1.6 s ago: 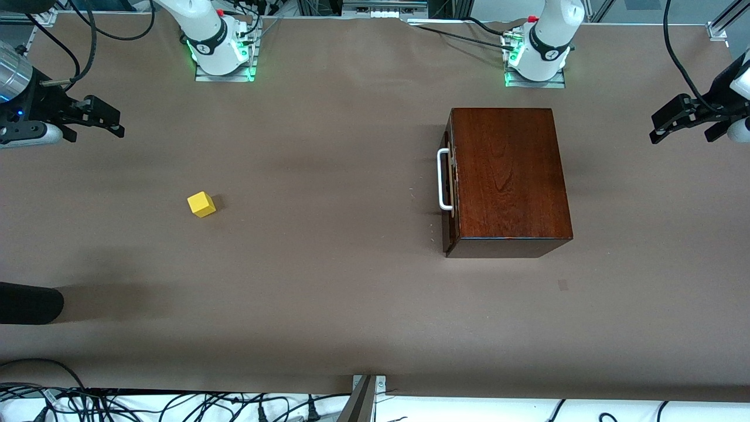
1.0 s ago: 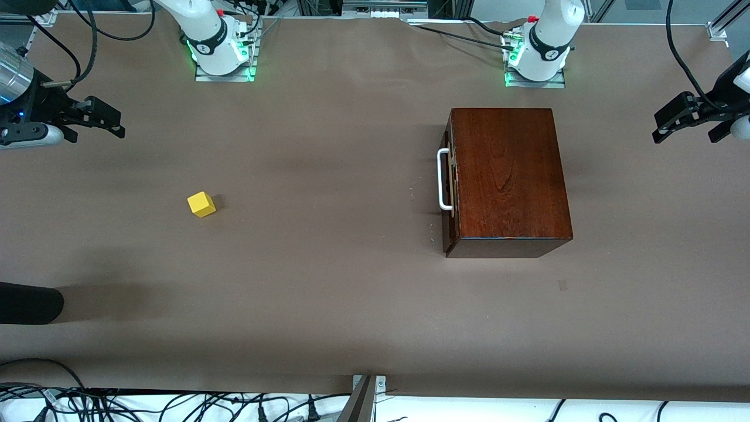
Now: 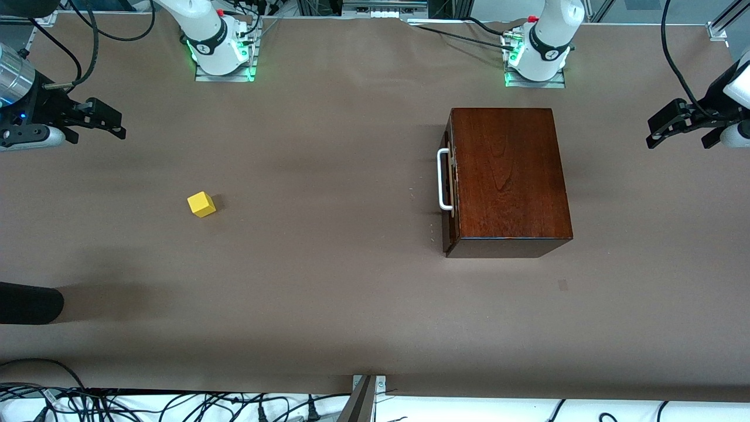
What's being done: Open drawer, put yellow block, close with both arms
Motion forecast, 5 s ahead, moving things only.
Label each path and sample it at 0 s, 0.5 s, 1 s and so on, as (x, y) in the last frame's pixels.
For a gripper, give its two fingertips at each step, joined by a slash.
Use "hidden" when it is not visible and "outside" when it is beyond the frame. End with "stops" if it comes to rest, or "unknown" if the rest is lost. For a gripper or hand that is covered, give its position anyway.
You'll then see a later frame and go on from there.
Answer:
robot's left gripper: (650, 144)/(702, 143) (645, 143)/(696, 144) (640, 144)/(692, 144) (638, 143)/(689, 144) (636, 141)/(687, 142) (634, 140)/(684, 142) (584, 138)/(634, 140) (480, 143)/(524, 142) (410, 148)/(447, 146) (401, 156)/(435, 154) (407, 161)/(441, 160)

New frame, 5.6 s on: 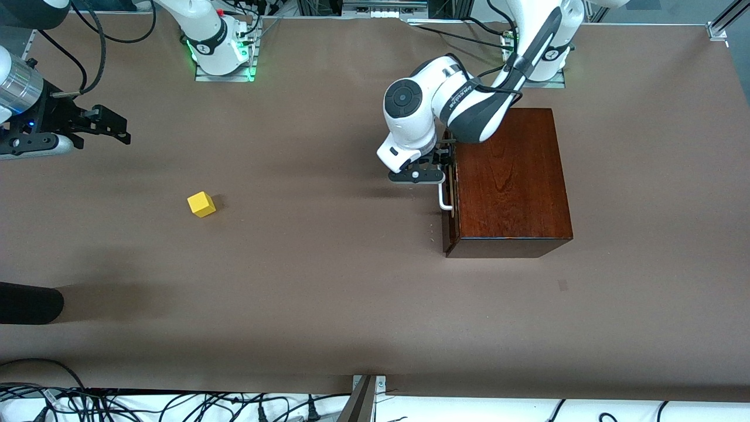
wooden drawer with white handle: (498, 179) (496, 179) (495, 179) (488, 179) (477, 179) (468, 179) (461, 179) (456, 179) stops
robot's left gripper: (408, 166)/(441, 166) (407, 169)/(440, 168) (404, 170)/(436, 169) (399, 170)/(431, 168) (385, 170)/(417, 168) (379, 170)/(411, 169) (373, 170)/(404, 169) (365, 169)/(396, 169) stops
robot's right gripper: (84, 144)/(127, 141) (85, 145)/(128, 141) (90, 149)/(132, 145) (137, 167)/(172, 164) (157, 175)/(190, 172) (169, 187)/(200, 184) (181, 195)/(211, 191) (185, 202)/(215, 196) (193, 204)/(214, 200) (194, 207)/(211, 203) (181, 210)/(200, 206)

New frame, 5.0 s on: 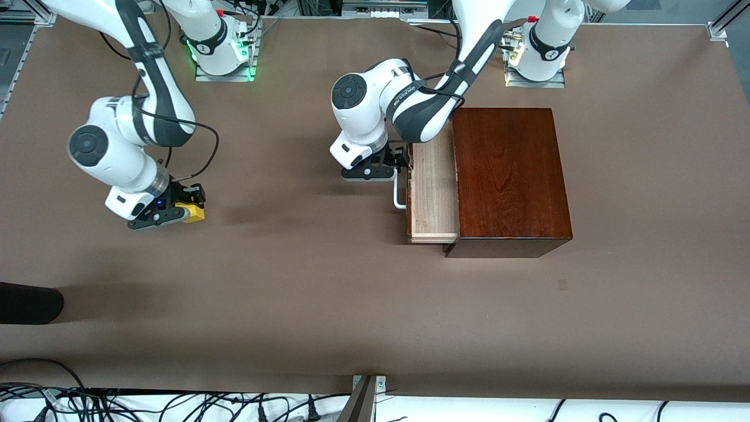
yellow block: (191, 212) (177, 217) (173, 217) (169, 218) (170, 220) (189, 217) (251, 198) (320, 166) (393, 154) (421, 153) (432, 157)
robot's left gripper: (366, 169)/(398, 169) (361, 169)/(392, 168) (358, 168)/(389, 168) (347, 153)/(380, 154) (354, 138)/(388, 136) (416, 128)/(458, 120) (517, 133)/(563, 126) (604, 134)/(652, 130) (630, 138)/(677, 134) (641, 144)/(687, 138) (642, 150)/(687, 143)
robot's right gripper: (181, 210)/(200, 206) (164, 215)/(185, 209) (157, 216)/(179, 208) (157, 217)/(178, 209) (156, 219)/(176, 210) (169, 221)/(188, 209) (234, 203)/(251, 187) (315, 170)/(327, 151) (385, 159)/(392, 140) (417, 163)/(420, 145) (424, 167)/(425, 150)

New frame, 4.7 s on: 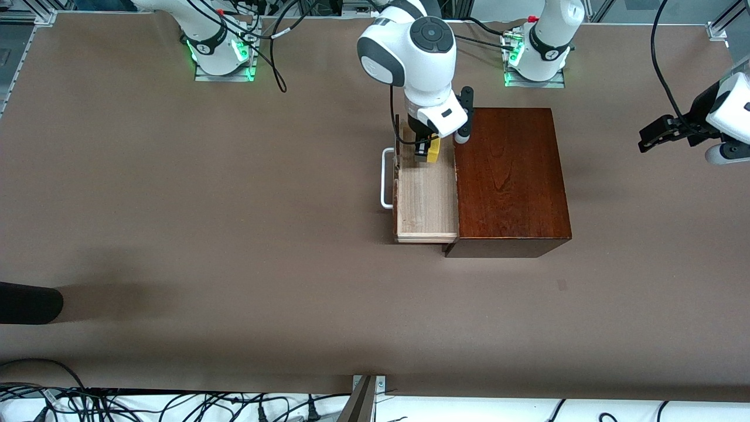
robot's left gripper: (642, 147)/(688, 141) (643, 151)/(688, 144) (643, 154)/(688, 146) (644, 155)/(689, 148) (645, 156)/(690, 148) (639, 162)/(685, 155) (625, 162)/(671, 157) (562, 152)/(608, 148) (457, 143)/(497, 130) (373, 141)/(403, 122) (356, 148)/(362, 143)
robot's right gripper: (422, 161)/(424, 143) (425, 171)/(427, 154) (424, 176)/(425, 159) (425, 179)/(427, 153) (426, 180)/(428, 151) (389, 158)/(397, 125) (271, 154)/(295, 119) (146, 157)/(183, 130) (75, 156)/(119, 139) (53, 144)/(101, 133) (51, 127)/(100, 119)

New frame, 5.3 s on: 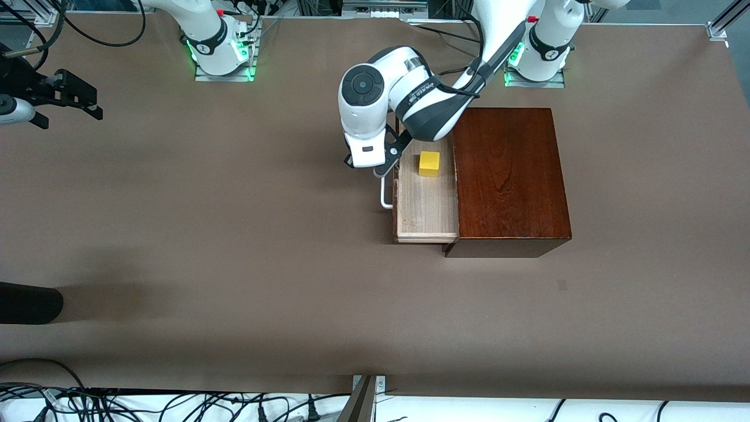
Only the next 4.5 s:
wooden drawer with white handle: (442, 179) (442, 179) (443, 179) (454, 179) (476, 179) (498, 179) stops
robot's left gripper: (364, 156)/(364, 156) (376, 166)/(376, 166) (377, 167)/(377, 167) (385, 170)/(385, 170) (405, 169)/(405, 169) (434, 178)/(435, 178) (431, 174)/(437, 169) (442, 164)/(473, 146) (527, 156)/(569, 144) (607, 140)/(655, 139)
robot's right gripper: (50, 124)/(99, 116) (48, 121)/(98, 113) (65, 129)/(115, 120) (82, 138)/(130, 130) (76, 145)/(122, 138) (85, 147)/(131, 139) (82, 150)/(127, 143) (82, 150)/(127, 142) stops

